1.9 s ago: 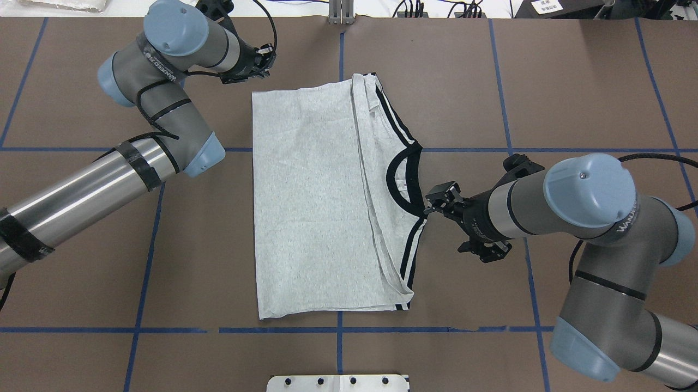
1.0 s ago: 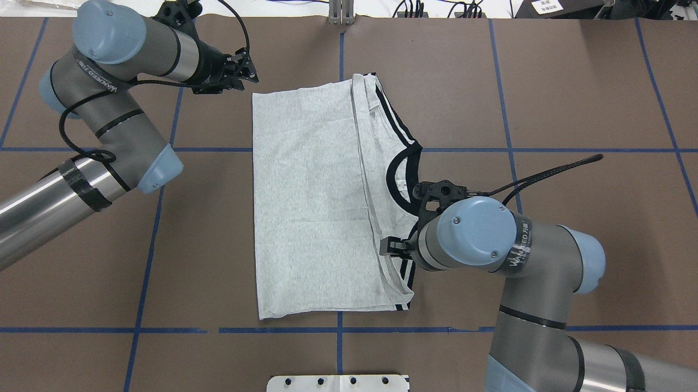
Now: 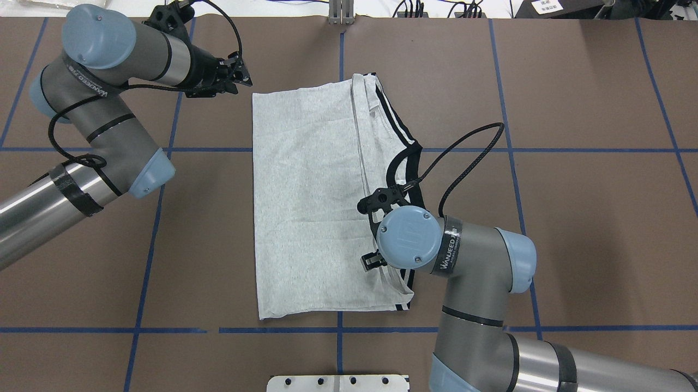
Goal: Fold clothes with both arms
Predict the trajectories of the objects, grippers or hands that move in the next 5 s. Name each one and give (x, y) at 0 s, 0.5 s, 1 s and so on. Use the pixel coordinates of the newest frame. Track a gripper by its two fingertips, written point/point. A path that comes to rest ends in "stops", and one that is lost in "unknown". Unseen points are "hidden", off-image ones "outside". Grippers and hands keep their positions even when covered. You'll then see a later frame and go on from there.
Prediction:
robot's right gripper: (379, 260)/(417, 244) (381, 264)/(418, 246) (409, 255)/(444, 235) (432, 248)/(467, 225) (403, 228)/(438, 206) (377, 214)/(412, 194) (376, 200)/(410, 182) (409, 166)/(442, 147) (410, 144)/(445, 126) (377, 125)/(413, 111) (368, 120)/(403, 107)

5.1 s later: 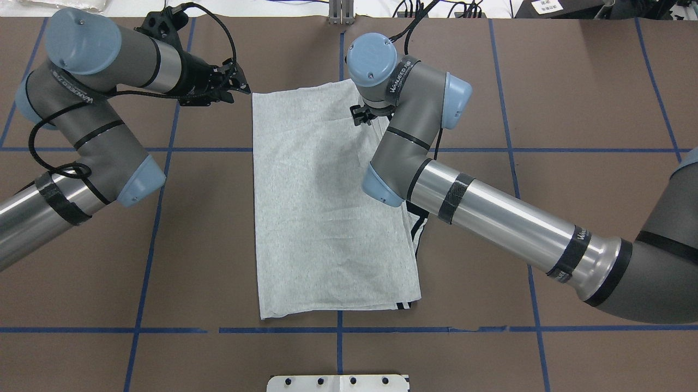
robot's right gripper: (370, 121)/(405, 108) (396, 114)/(430, 100) (401, 106)/(437, 96) (388, 144)/(427, 150) (384, 196)/(419, 218) (386, 243)/(417, 272) (384, 259)/(414, 290) (385, 267)/(415, 297) (388, 272)/(418, 302) (390, 277)/(417, 303) (396, 287)/(402, 294)

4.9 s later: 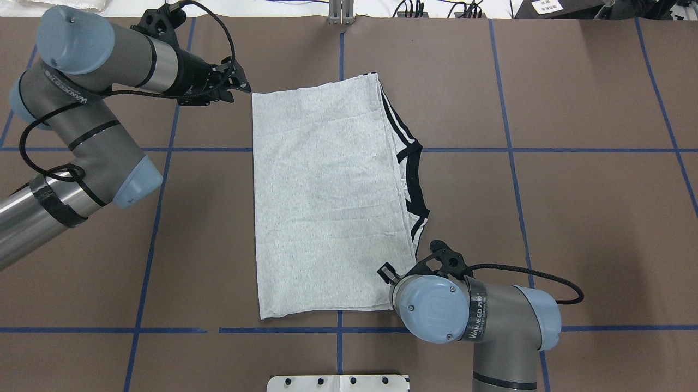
grey shirt with black stripes: (334, 199) (333, 198) (333, 198) (333, 198) (333, 198) (333, 198) (333, 198) (333, 198) (333, 200) (337, 211) (344, 225)
robot's left gripper: (234, 98)/(250, 89) (228, 102)/(244, 93) (238, 113)/(254, 101) (261, 197)/(277, 181) (260, 278)/(279, 262) (254, 311)/(273, 296) (253, 315)/(270, 302) (257, 321)/(269, 311) (264, 313)/(265, 313) (274, 312)/(275, 311) (276, 312)/(277, 311)
robot's right gripper: (394, 283)/(408, 298) (395, 284)/(397, 287) (392, 284)/(395, 286) (394, 284)/(396, 286) (394, 285)/(396, 287) (393, 285)/(396, 287) (393, 285)/(395, 287) (393, 285)/(395, 287) (393, 285)/(395, 287) (398, 301)/(400, 304) (410, 312)/(412, 315)

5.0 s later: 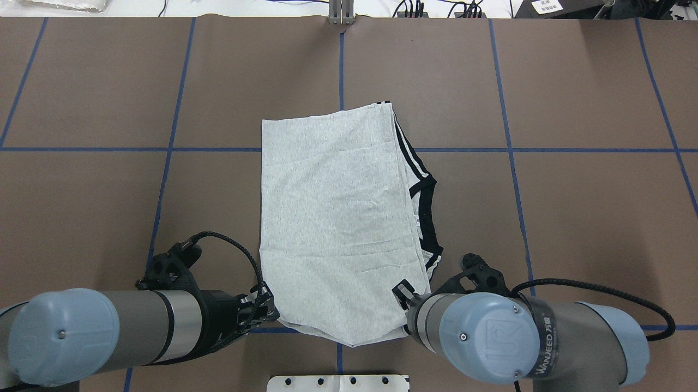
grey shirt with black stripes: (344, 225) (343, 210) (343, 195) (342, 181) (341, 172) stops
robot's left gripper: (276, 312)/(277, 311) (268, 259)/(269, 258) (268, 205)/(269, 204) (269, 167)/(270, 167) (266, 136)/(267, 135) (256, 100)/(263, 95) (233, 76)/(244, 68) (235, 82)/(247, 75) (236, 80)/(236, 80) (224, 76)/(224, 76) (222, 75)/(222, 75)
robot's right gripper: (410, 312)/(412, 315) (410, 256)/(412, 259) (401, 192)/(403, 194) (382, 144)/(384, 146) (376, 123)/(379, 125) (384, 108)/(390, 114) (395, 72)/(426, 97) (394, 77)/(426, 101) (365, 114)/(394, 134) (357, 158)/(359, 159) (345, 143)/(345, 143)

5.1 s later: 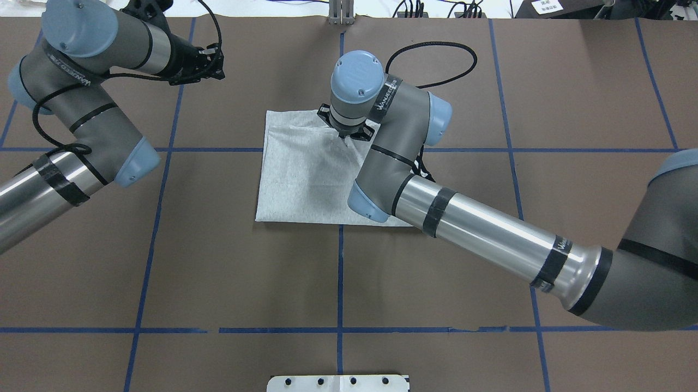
grey shirt with black stripes: (339, 169) (339, 169) (339, 169) (339, 169) (339, 165) (342, 151) stops
robot's left gripper: (222, 75)/(222, 75) (218, 77)/(218, 77) (218, 78)/(218, 78) (219, 78)/(219, 78) (219, 78)/(219, 78) (215, 81)/(215, 81) (211, 84)/(211, 84) (199, 89)/(199, 89) (141, 87)/(145, 87) (27, 70)/(53, 79) outside
robot's right gripper: (343, 133)/(343, 133) (342, 93)/(342, 93) (359, 99)/(359, 99) (372, 141)/(372, 141) (368, 135)/(368, 135) (365, 101)/(365, 101) (387, 71)/(387, 71) (445, 79)/(445, 79) (533, 95)/(538, 96) (623, 112)/(662, 113) outside

